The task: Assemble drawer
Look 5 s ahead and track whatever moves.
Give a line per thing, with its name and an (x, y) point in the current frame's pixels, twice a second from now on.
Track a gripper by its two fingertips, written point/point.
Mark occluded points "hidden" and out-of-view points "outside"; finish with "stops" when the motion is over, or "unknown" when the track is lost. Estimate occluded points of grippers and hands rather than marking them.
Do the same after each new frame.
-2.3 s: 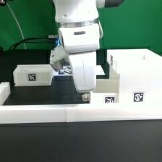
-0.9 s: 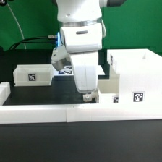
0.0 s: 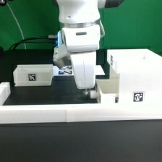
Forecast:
small white drawer with knob: (116, 93) (120, 93) (124, 93) (128, 93) stops
gripper: (86, 94)/(84, 82) (96, 96)/(94, 83) (95, 97)/(93, 84) (72, 89)/(74, 78) (55, 74)/(61, 67) (53, 74)/(61, 66) (44, 67)/(61, 63) (34, 62)/(56, 60) (35, 62)/(58, 60) (40, 67)/(62, 65) (38, 76)/(59, 75)

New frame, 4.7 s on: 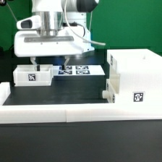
small white drawer with knob: (34, 75) (34, 75) (34, 75) (35, 75) (35, 74) (44, 67) (55, 66) (64, 66) (69, 68) (73, 71) (76, 73)
gripper: (39, 72)/(60, 72) (40, 76)/(61, 76) (45, 77)/(56, 76) (50, 76)/(51, 76) (50, 76)/(51, 76) (59, 67)/(61, 67) (68, 64)/(69, 64) (81, 65)/(83, 65) (76, 67)/(77, 66) (76, 70)/(76, 70) (74, 71)/(74, 71)

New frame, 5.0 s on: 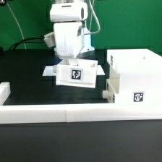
small white drawer with knob: (76, 73) (83, 75) (90, 77) (93, 75) (94, 76) (96, 76) (97, 77) (96, 77) (97, 77) (96, 77) (98, 76)
gripper: (74, 71)/(74, 71) (82, 74)/(82, 73) (83, 74)/(83, 73) (85, 72)/(85, 71) (85, 73)/(85, 72) (86, 73)/(86, 73) (88, 73)/(88, 73) stops

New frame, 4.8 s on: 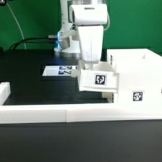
small white drawer with knob: (98, 76) (98, 76) (98, 76) (99, 77) (99, 77) (99, 77) (101, 77) (102, 78) stops
gripper: (88, 73)/(88, 73) (88, 74)/(88, 73) (88, 74)/(88, 73) (88, 74)/(88, 73) (88, 74)/(87, 74) (90, 74)/(90, 74) (93, 74)/(93, 74) (94, 75)/(94, 74) (94, 73)/(93, 71) (88, 59)/(86, 54) (78, 56)/(77, 52)

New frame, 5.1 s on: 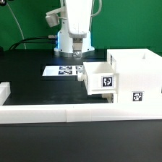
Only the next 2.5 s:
small white drawer with knob: (104, 78) (104, 78) (104, 78) (116, 78) (126, 77) (128, 77)
gripper: (77, 56)/(76, 52) (64, 67)/(62, 61) (69, 76)/(67, 69) (84, 77)/(83, 69) (99, 76)/(98, 68) (96, 77)/(96, 68)

